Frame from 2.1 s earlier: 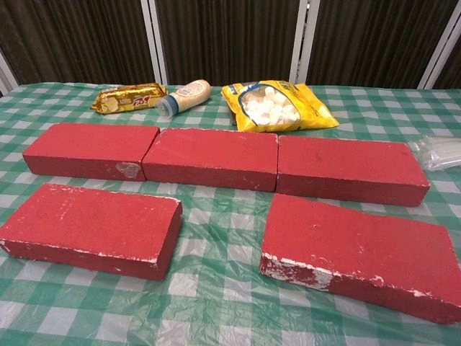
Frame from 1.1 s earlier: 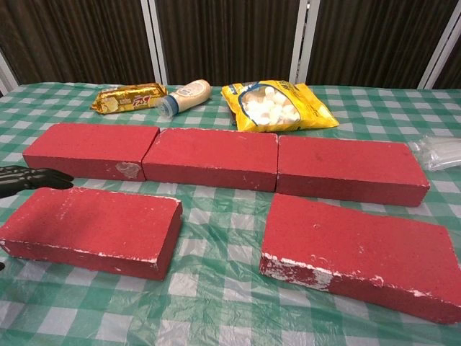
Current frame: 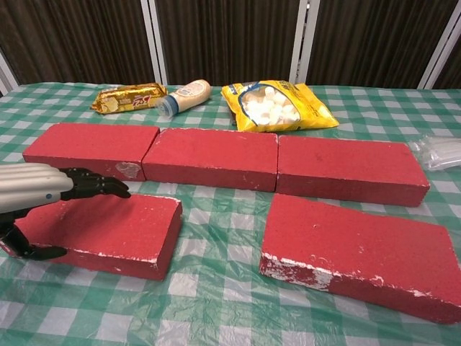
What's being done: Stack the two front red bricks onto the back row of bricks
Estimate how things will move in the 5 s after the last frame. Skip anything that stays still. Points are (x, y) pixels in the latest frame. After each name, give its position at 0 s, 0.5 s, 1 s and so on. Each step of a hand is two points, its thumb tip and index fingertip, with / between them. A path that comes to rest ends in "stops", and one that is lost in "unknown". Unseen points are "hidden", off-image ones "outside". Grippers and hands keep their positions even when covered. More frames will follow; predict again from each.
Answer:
red brick: (93, 230) (94, 228) (94, 227) (94, 227) (94, 226) (93, 224) (91, 221) (86, 216) (84, 195) (113, 150) (149, 130)
left robot hand: (67, 252)/(130, 196) (68, 250)/(131, 198) (71, 251)/(135, 199) (74, 248)/(137, 196) (75, 247)/(136, 197) (76, 245)/(136, 197) (76, 242)/(135, 193) (69, 236)/(129, 186) (65, 215)/(125, 159) (99, 168)/(149, 118) (143, 141)/(183, 101)

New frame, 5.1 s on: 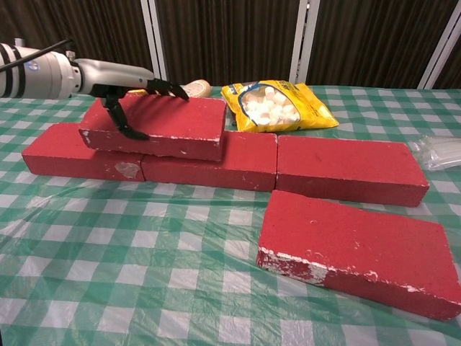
red brick: (154, 127) (160, 133) (156, 135) stops
left robot hand: (149, 138)/(188, 99) (154, 142)/(193, 106) (151, 144)/(190, 108) (148, 147)/(187, 111) (148, 145)/(187, 110) (148, 143)/(188, 108) (148, 138)/(189, 102) (68, 145)/(120, 89) outside outside outside
right robot hand: outside outside outside outside outside outside outside outside (460, 249)/(416, 151) (385, 284)/(350, 180) (363, 288)/(339, 193)

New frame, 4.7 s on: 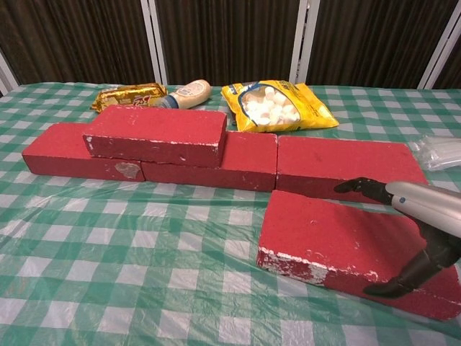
red brick with chipped white corner: (357, 251) (358, 249) (359, 242) (357, 229) (363, 156) (330, 113) (326, 127) (309, 125) (303, 134) (302, 140) (304, 144)
right robot hand: (364, 291)/(334, 190) (362, 285)/(343, 196) (364, 275)/(349, 200) (365, 263)/(351, 185) (383, 193)/(359, 111) (341, 130)/(325, 79) (336, 141)/(316, 97) (317, 141)/(304, 94) (311, 149)/(298, 102) (309, 157)/(296, 103) (312, 158)/(298, 101)

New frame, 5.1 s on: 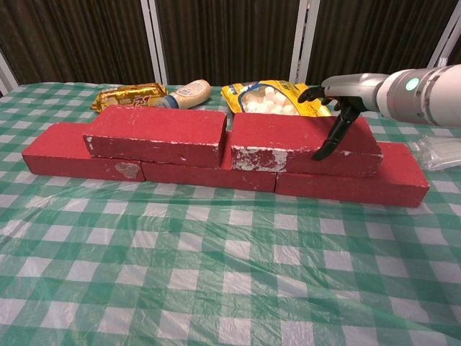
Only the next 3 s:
red brick with chipped white corner: (305, 144) (305, 144) (305, 144) (305, 144) (301, 144) (291, 144) (287, 144)
right robot hand: (313, 158)/(298, 101) (316, 153)/(302, 97) (388, 103)/(400, 71) (387, 136)/(393, 125) (365, 151)/(371, 137) (356, 157)/(361, 138) (383, 152)/(391, 105)

